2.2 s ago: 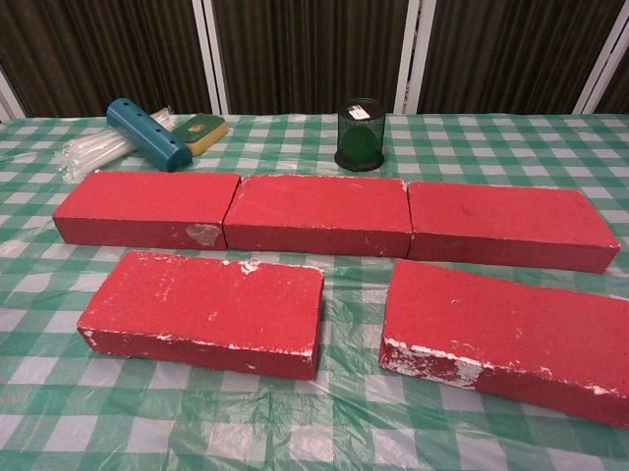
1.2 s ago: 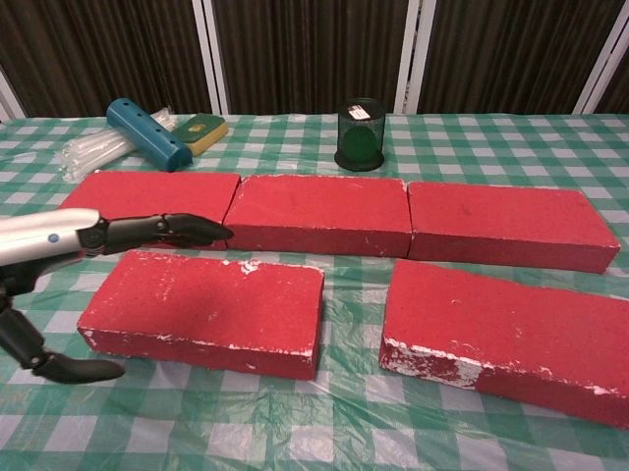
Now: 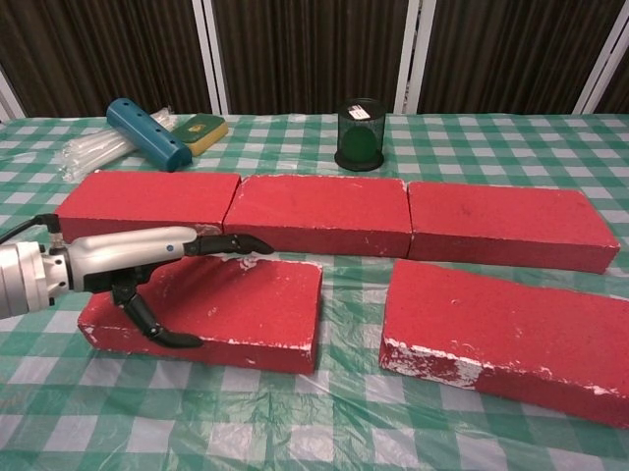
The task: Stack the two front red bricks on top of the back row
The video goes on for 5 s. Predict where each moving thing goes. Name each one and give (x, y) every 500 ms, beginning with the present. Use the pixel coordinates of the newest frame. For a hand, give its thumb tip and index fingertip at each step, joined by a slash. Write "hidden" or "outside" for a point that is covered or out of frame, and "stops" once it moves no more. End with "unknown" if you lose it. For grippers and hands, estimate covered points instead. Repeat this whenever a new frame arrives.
red brick with chipped edges: (203, 310) (193, 306) (183, 288) (185, 213) (221, 168) (265, 173) (264, 180) (261, 183) (258, 185) stops
left robot hand: (202, 342)/(273, 250) (191, 339)/(262, 249) (181, 320)/(251, 231) (188, 245)/(251, 154) (227, 191)/(276, 112) (270, 194)/(320, 120) (269, 199)/(316, 130) (266, 201)/(313, 134) (261, 202)/(309, 136) (251, 202)/(302, 136) (183, 207)/(244, 117)

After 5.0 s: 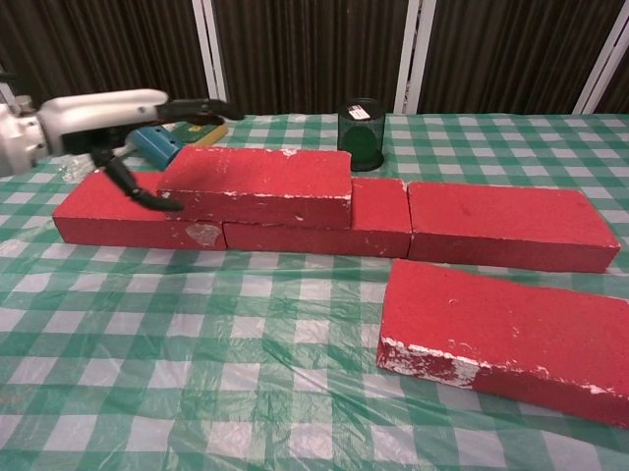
red brick with large white patch: (519, 341) (519, 341) (519, 343) (519, 337) (521, 283) (499, 146) (489, 156) (470, 179) (460, 185) (454, 190) (451, 192)
left robot hand: (183, 207)/(244, 117) (0, 313)/(52, 197) (0, 330)/(47, 211) (0, 335)/(48, 216) (0, 332)/(44, 212) (0, 343)/(55, 229) (0, 340)/(52, 225) (0, 336)/(48, 218) (0, 337)/(49, 221) stops
right robot hand: outside (610, 374)/(542, 251) (531, 397)/(482, 268) (525, 383)/(481, 260) (533, 330)/(486, 212) (504, 182)/(456, 86) (497, 184)/(450, 106) (480, 205)/(433, 132) (470, 209)/(425, 137) (464, 213)/(420, 138) (460, 216)/(416, 142)

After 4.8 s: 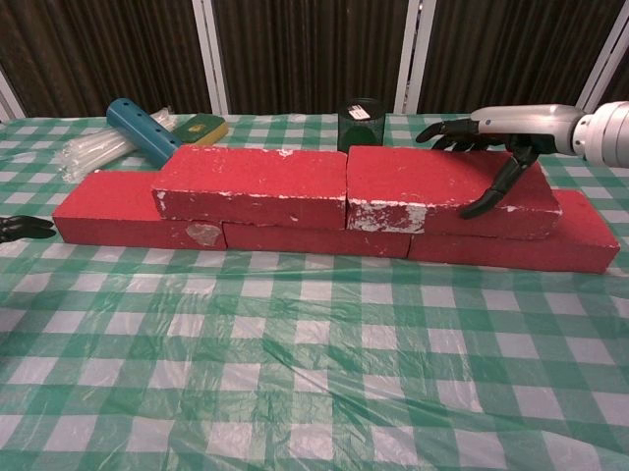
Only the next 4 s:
left robot hand: (0, 339)/(54, 224) (0, 339)/(53, 222) (0, 339)/(54, 222) (0, 335)/(52, 218) (0, 336)/(54, 219) (0, 337)/(55, 221) (0, 333)/(49, 217) (0, 329)/(47, 212) outside
right robot hand: (460, 215)/(416, 140) (460, 217)/(417, 144) (462, 219)/(417, 146) (479, 196)/(435, 116) (555, 190)/(510, 102) (596, 220)/(550, 135) (575, 231)/(527, 148) (604, 215)/(551, 135) outside

